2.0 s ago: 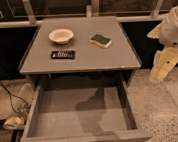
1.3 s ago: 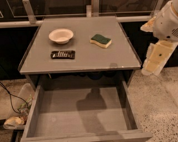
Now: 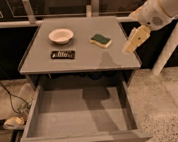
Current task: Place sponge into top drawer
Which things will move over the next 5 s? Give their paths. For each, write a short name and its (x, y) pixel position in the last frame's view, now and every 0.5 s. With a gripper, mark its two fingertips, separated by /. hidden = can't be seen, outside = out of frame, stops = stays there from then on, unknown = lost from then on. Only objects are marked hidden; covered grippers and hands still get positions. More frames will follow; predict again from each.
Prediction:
robot gripper: (125, 53)/(129, 16) (118, 49)/(126, 16) (111, 46)/(122, 17) (107, 46)/(117, 20) (103, 46)/(113, 23) (101, 47)/(111, 27) (99, 49)/(110, 30) (99, 50)/(109, 33) (99, 49)/(107, 35) (99, 47)/(106, 37) (100, 47)/(105, 38)

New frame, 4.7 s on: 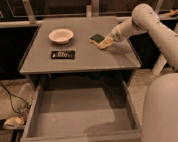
green and yellow sponge: (99, 41) (99, 42) (99, 42) (102, 41) (108, 44) (117, 53) (119, 62) (113, 72) (103, 91) (97, 97) (93, 99)
robot gripper: (100, 47)/(105, 38) (100, 48)/(106, 38) (101, 48)/(106, 38) (105, 48)/(108, 36) (111, 51)/(113, 38) (121, 61)/(122, 46) (124, 71)/(124, 55) (118, 82)/(117, 65) (109, 101)/(107, 83) (102, 106)/(101, 89) (97, 108)/(97, 93)

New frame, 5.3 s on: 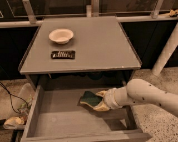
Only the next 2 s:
green and yellow sponge: (92, 100) (91, 100) (91, 101) (91, 103) (91, 105)
robot gripper: (94, 109)/(96, 94) (94, 110)/(96, 95) (94, 110)/(96, 95) (95, 116)/(97, 92) (96, 121)/(99, 88)

